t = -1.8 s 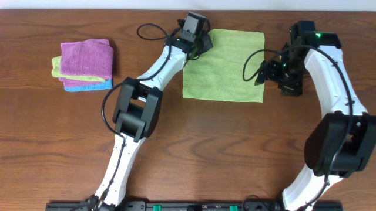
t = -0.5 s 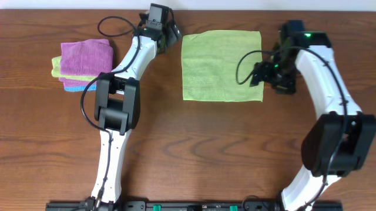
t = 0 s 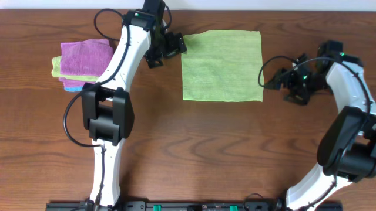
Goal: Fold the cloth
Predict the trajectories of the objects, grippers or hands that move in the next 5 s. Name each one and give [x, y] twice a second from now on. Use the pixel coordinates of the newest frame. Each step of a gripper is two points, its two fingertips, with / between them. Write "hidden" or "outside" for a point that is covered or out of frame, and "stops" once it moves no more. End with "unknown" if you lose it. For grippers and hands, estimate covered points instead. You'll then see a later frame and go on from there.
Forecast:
green cloth: [222, 66] [222, 66] [222, 66] [223, 66] [224, 67] [222, 72] [218, 80] [214, 78] [213, 87] [215, 93] [215, 91]
robot's left gripper: [164, 64]/[186, 53] [173, 87]/[194, 75] [179, 98]/[199, 84] [186, 96]/[204, 82] [194, 88]/[194, 88] [184, 98]/[184, 97] [179, 106]/[179, 106] [179, 98]/[179, 98] [180, 114]/[180, 114] [181, 124]/[181, 124] [185, 118]/[186, 118]
robot's right gripper: [265, 86]/[282, 98] [260, 89]/[275, 100] [261, 87]/[275, 96] [253, 90]/[266, 99] [254, 96]/[255, 96] [253, 106]/[253, 106] [246, 115]/[246, 115] [251, 108]/[251, 108] [250, 114]/[250, 114] [255, 114]/[255, 114] [255, 111]/[255, 111]

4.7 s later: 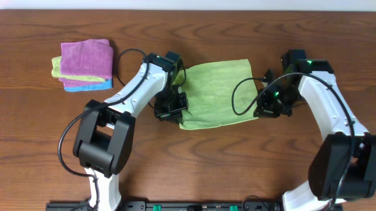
green cloth: [216, 94] [215, 89] [215, 84] [214, 81] [214, 78] stops
robot's left gripper: [181, 123]/[182, 123] [184, 113]/[184, 113] [181, 90]/[181, 90] [182, 82]/[182, 82] [178, 73]/[178, 73] [176, 67]/[176, 66] [168, 68]/[178, 63] [161, 71]/[183, 61] [176, 75]/[178, 74] [185, 73]/[185, 73] [183, 81]/[184, 81]
robot's right gripper: [255, 116]/[255, 116] [254, 105]/[254, 105] [252, 88]/[252, 88] [248, 73]/[248, 73] [246, 70]/[246, 70] [245, 65]/[245, 65] [241, 68]/[247, 68] [235, 72]/[253, 75] [246, 78]/[265, 87] [244, 76]/[263, 87] [241, 77]/[259, 88]

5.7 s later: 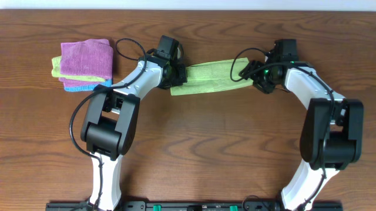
green cloth: [211, 77] [211, 77] [210, 77] [209, 76] [205, 77] [198, 77] [193, 76] [190, 76] [186, 77] stops
robot's left gripper: [182, 80]/[182, 80] [181, 82]/[182, 82] [181, 82]/[181, 81] [179, 83]/[179, 83] [174, 82]/[174, 81] [174, 81]/[174, 81] [174, 81]/[174, 81] [173, 81]/[174, 81] [172, 80]/[172, 80] [165, 71]/[165, 71] [155, 62]/[155, 62]
robot's right gripper: [240, 74]/[253, 84] [236, 76]/[249, 86] [239, 79]/[248, 85] [243, 82]/[243, 82] [237, 75]/[237, 75] [217, 74]/[217, 74] [203, 75]/[203, 75] [192, 79]/[192, 79] [188, 81]/[188, 81] [188, 79]/[188, 79] [186, 76]/[186, 76]

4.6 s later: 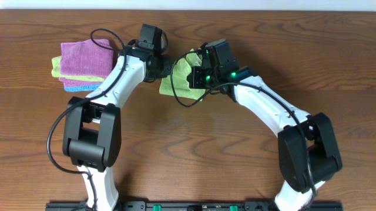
green cloth: [184, 77] [183, 75] [180, 76] [177, 77] [174, 77] [172, 76] [174, 76] stops
robot's left gripper: [165, 71]/[165, 71] [153, 62]/[154, 61] [152, 62]/[153, 62] [147, 62]/[148, 61] [145, 62]/[146, 61] [143, 62]/[143, 62] [138, 62]/[138, 62] [138, 62]/[138, 62] [131, 66]/[148, 60] [133, 71]/[156, 62] [140, 73]/[161, 61]
robot's right gripper: [188, 79]/[188, 79] [185, 76]/[185, 76] [182, 74]/[182, 74] [173, 77]/[173, 77] [167, 75]/[167, 75] [162, 72]/[163, 72] [146, 68]/[167, 66] [145, 66]/[168, 63] [189, 60]/[216, 58] [233, 69]/[263, 64] [273, 121]/[306, 123]

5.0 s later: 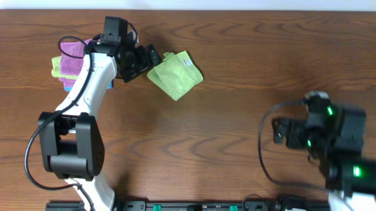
green cloth: [176, 75] [176, 75] [176, 75] [176, 75] [176, 75] [176, 75] [176, 75] [176, 75] [178, 75] [181, 74] [165, 62]
robot's left gripper: [140, 73]/[161, 61] [144, 82]/[163, 66] [139, 89]/[158, 71] [127, 106]/[146, 86] [140, 108]/[151, 87] [156, 100]/[165, 81] [160, 95]/[169, 77] [161, 91]/[171, 73] [166, 84]/[171, 75] [171, 81]/[171, 81] [168, 68]/[168, 68]
robot's right gripper: [273, 121]/[306, 123] [284, 126]/[317, 132] stops

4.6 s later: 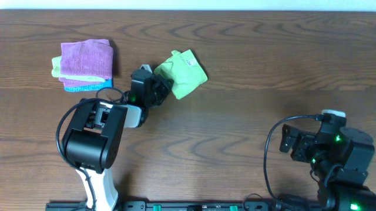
green cloth: [182, 74] [160, 59] [139, 45] [120, 37] [103, 40] [89, 43] [84, 47] [79, 52] [77, 55] stops
robot's left gripper: [172, 81]/[172, 81] [165, 61]/[165, 61] [137, 35]/[137, 35] [107, 33]/[108, 32] [91, 35]/[92, 35] [78, 40]/[78, 40] [72, 50]/[72, 50] [61, 57]/[62, 55] [54, 62]/[64, 51] [51, 65]/[65, 50] [53, 43]/[76, 27]

